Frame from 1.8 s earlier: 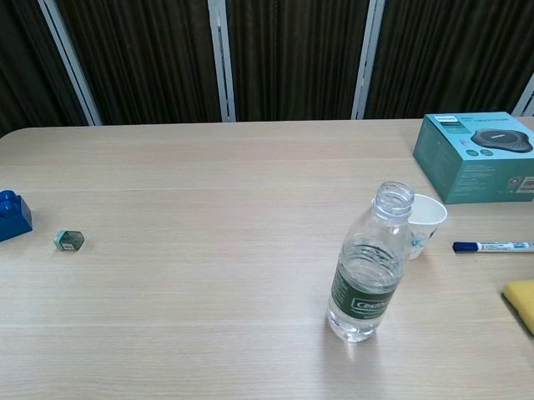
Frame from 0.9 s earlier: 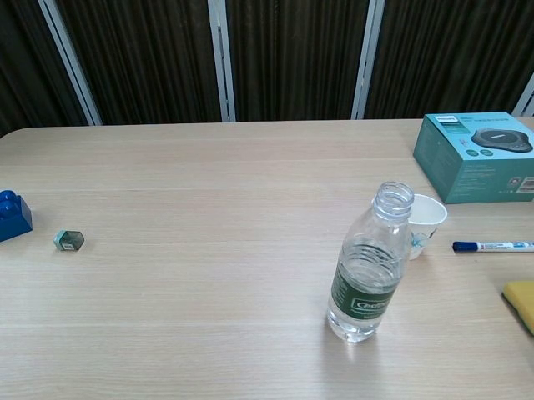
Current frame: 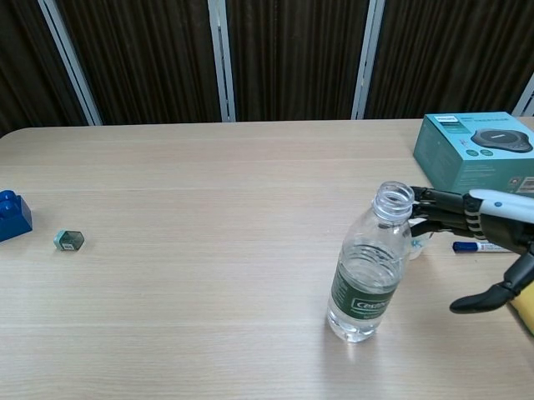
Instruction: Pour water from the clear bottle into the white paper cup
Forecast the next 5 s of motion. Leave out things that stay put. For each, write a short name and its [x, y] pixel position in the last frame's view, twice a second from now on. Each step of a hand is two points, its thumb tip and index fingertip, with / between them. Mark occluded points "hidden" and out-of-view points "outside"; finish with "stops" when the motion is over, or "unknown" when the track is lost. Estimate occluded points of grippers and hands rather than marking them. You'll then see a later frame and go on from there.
clear water bottle with green label: [370, 266] [370, 266] [368, 267] [366, 266] [376, 242] [443, 155] [524, 146] [532, 172] stops
black and silver robot hand: [451, 308]/[385, 193] [396, 322]/[339, 217] [370, 328]/[318, 230] [348, 321]/[314, 252] [346, 286]/[333, 257] [406, 207]/[390, 183] [500, 185]/[490, 162] [527, 202]/[519, 167] [525, 201]/[513, 158] [528, 199]/[512, 155] [532, 195]/[515, 151]

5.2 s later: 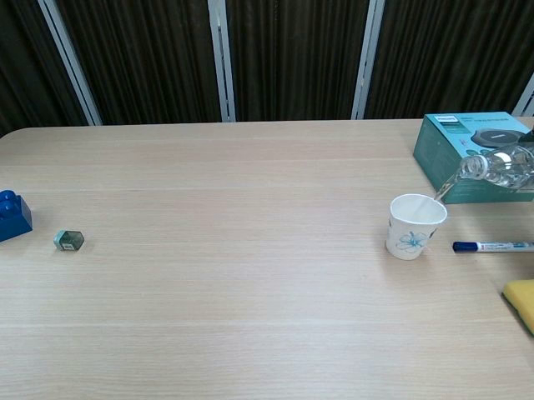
clear water bottle with green label: [532, 167] [532, 166] [532, 166] [531, 161] [518, 144] [471, 134] [400, 161] [357, 219] [346, 252] [348, 258] [367, 260]
black and silver robot hand: [532, 193]/[516, 148] [532, 192]/[515, 148] [532, 191]/[512, 147] [524, 187]/[507, 145] [493, 177]/[484, 143] [436, 179]/[423, 156] [365, 211]/[354, 192] [328, 265]/[319, 242] [320, 293]/[311, 266] [325, 300]/[298, 255] [350, 309]/[309, 223]

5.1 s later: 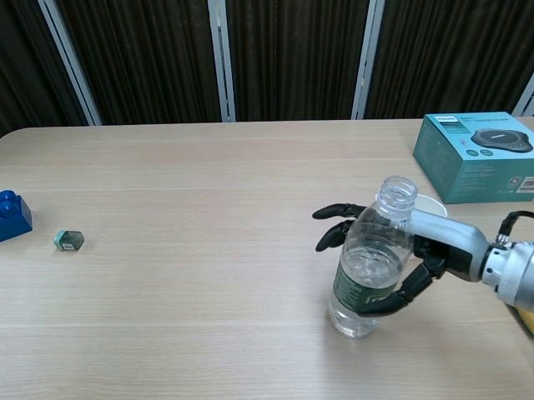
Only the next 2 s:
black and silver robot hand: [355, 311]/[313, 216] [417, 303]/[360, 196] [501, 282]/[425, 165] outside outside

